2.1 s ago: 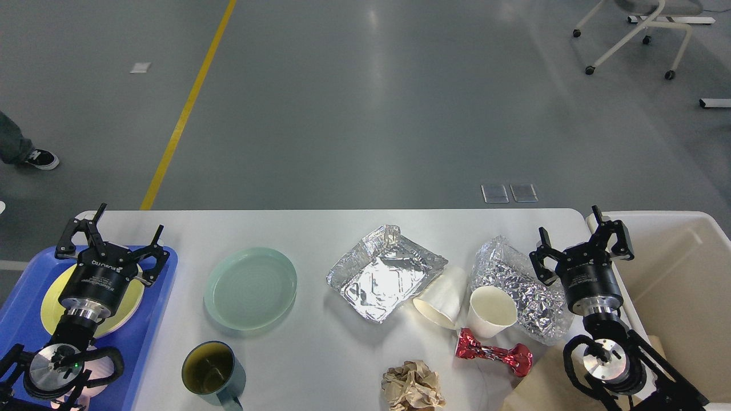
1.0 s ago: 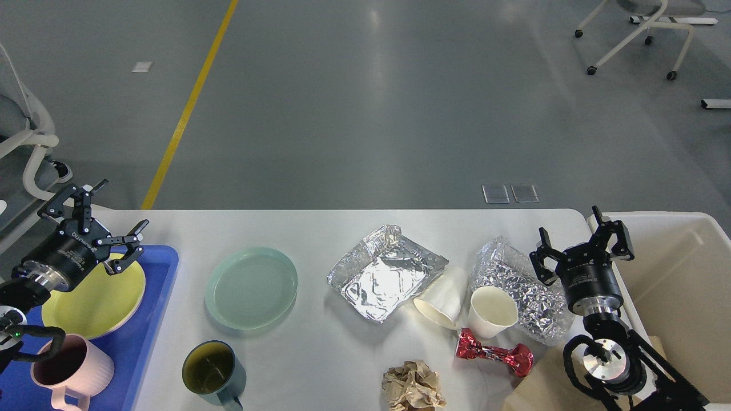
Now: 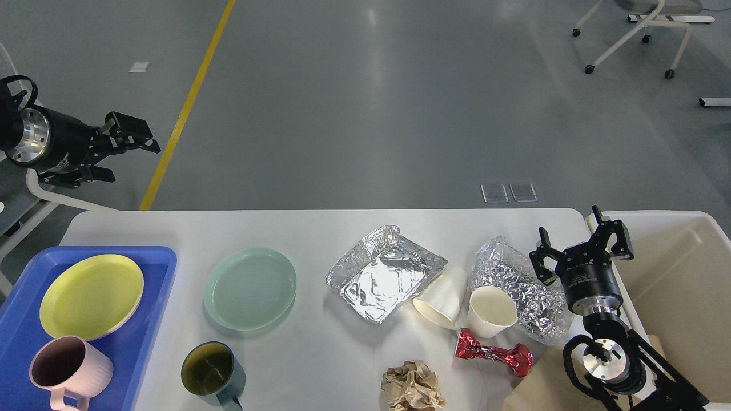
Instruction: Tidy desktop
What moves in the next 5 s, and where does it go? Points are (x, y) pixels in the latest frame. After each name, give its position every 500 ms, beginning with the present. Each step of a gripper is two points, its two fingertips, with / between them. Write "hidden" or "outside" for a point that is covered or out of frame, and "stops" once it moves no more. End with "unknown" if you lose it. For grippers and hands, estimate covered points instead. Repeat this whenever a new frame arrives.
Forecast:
dark teal mug: (214, 374) (214, 374) (214, 374) (214, 374) (214, 374) (214, 374) (214, 374) (214, 374) (213, 377) (208, 367) (194, 324)
robot's left gripper: (161, 144)/(118, 170) (247, 163)/(190, 159) (238, 196)/(170, 200) (224, 219)/(155, 225) (234, 238)/(170, 248) (230, 304)/(173, 307) (206, 364)/(158, 354) (215, 363)/(179, 357) (203, 374)/(194, 372) (192, 377)/(192, 377) (169, 319)/(169, 319)

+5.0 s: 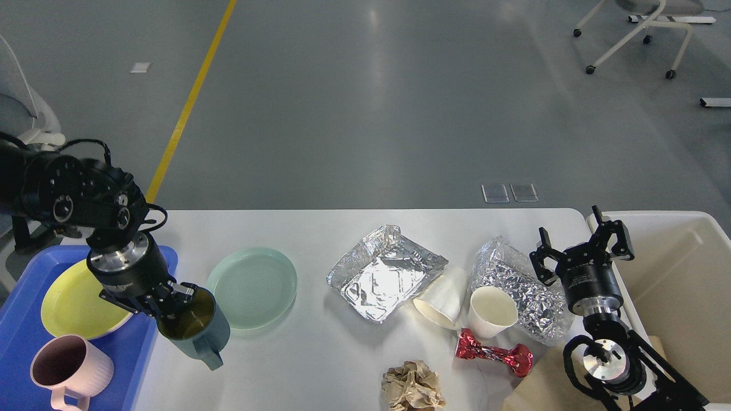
dark teal mug: (194, 325) (184, 255) (167, 248) hidden hidden hidden (0, 396) stops
robot's left gripper: (170, 320)/(170, 320) (155, 251)/(155, 251) (136, 247)/(136, 247) outside outside outside outside outside outside outside (149, 154)/(85, 159)

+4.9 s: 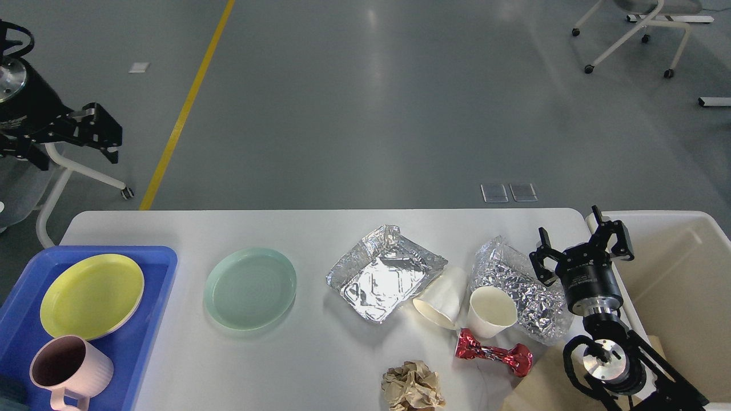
robot's left gripper: (126, 155)/(62, 160) (215, 196)/(147, 201) (219, 223)/(148, 225) (229, 235)/(165, 238) (239, 269)/(191, 288) (226, 310)/(185, 342) (232, 303)/(205, 337) (227, 308)/(208, 333) (228, 315)/(216, 330) (226, 319)/(219, 328) (226, 322)/(225, 324)

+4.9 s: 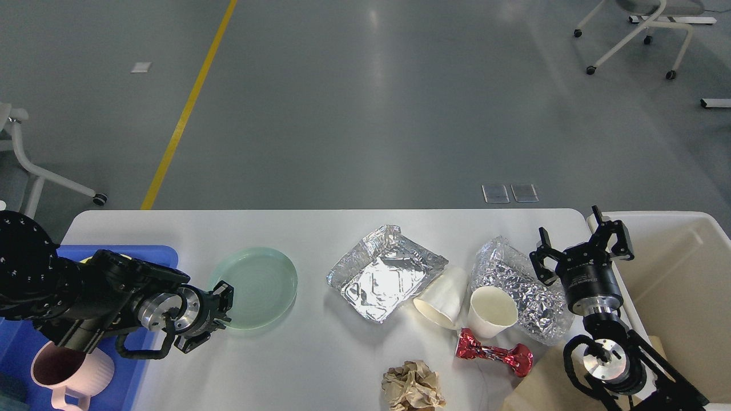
pale green plate: (251, 289) (256, 291) (252, 276) (249, 247) (235, 214) (154, 214) (75, 216) (60, 257) (66, 278) (79, 283) (91, 293)
robot's left gripper: (227, 321)/(225, 324) (229, 327)/(229, 327) (224, 320)/(224, 320) (205, 281)/(205, 281) (191, 237)/(191, 237) (127, 226)/(127, 226) (25, 248)/(25, 248) outside (23, 313)/(23, 313) (34, 319)/(34, 319) (49, 306)/(19, 333)

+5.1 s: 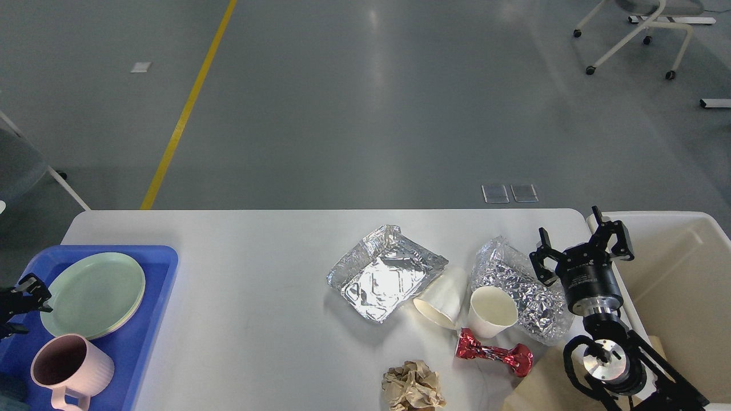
robot's left gripper: (50, 305)/(17, 334) (47, 273)/(8, 310) (81, 174)/(75, 220) (140, 147)/(175, 182) (149, 186)/(193, 213) (143, 195)/(188, 221) (125, 187)/(174, 211) (121, 172)/(171, 195) (134, 195)/(184, 214) (116, 196)/(170, 210) (115, 196)/(169, 209)

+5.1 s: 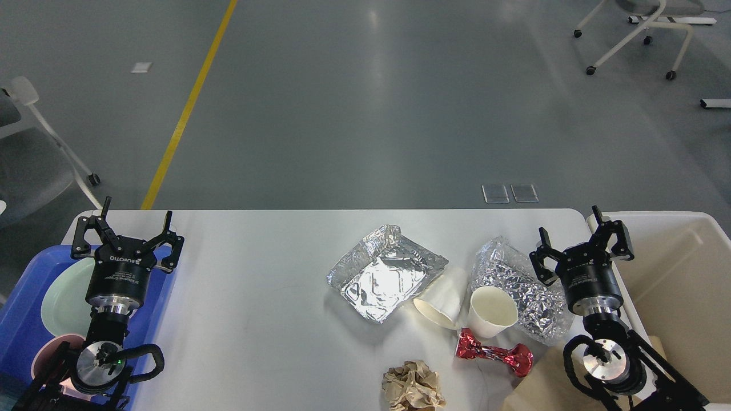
robot's right gripper: (592, 202)/(543, 222) (592, 202)/(543, 222) (595, 199)/(546, 219) (624, 182)/(571, 201) (619, 195)/(568, 215) (602, 198)/(553, 219) (601, 192)/(552, 213) (574, 164)/(545, 206) (523, 194)/(546, 229) (517, 229)/(569, 244) (526, 268)/(598, 271)

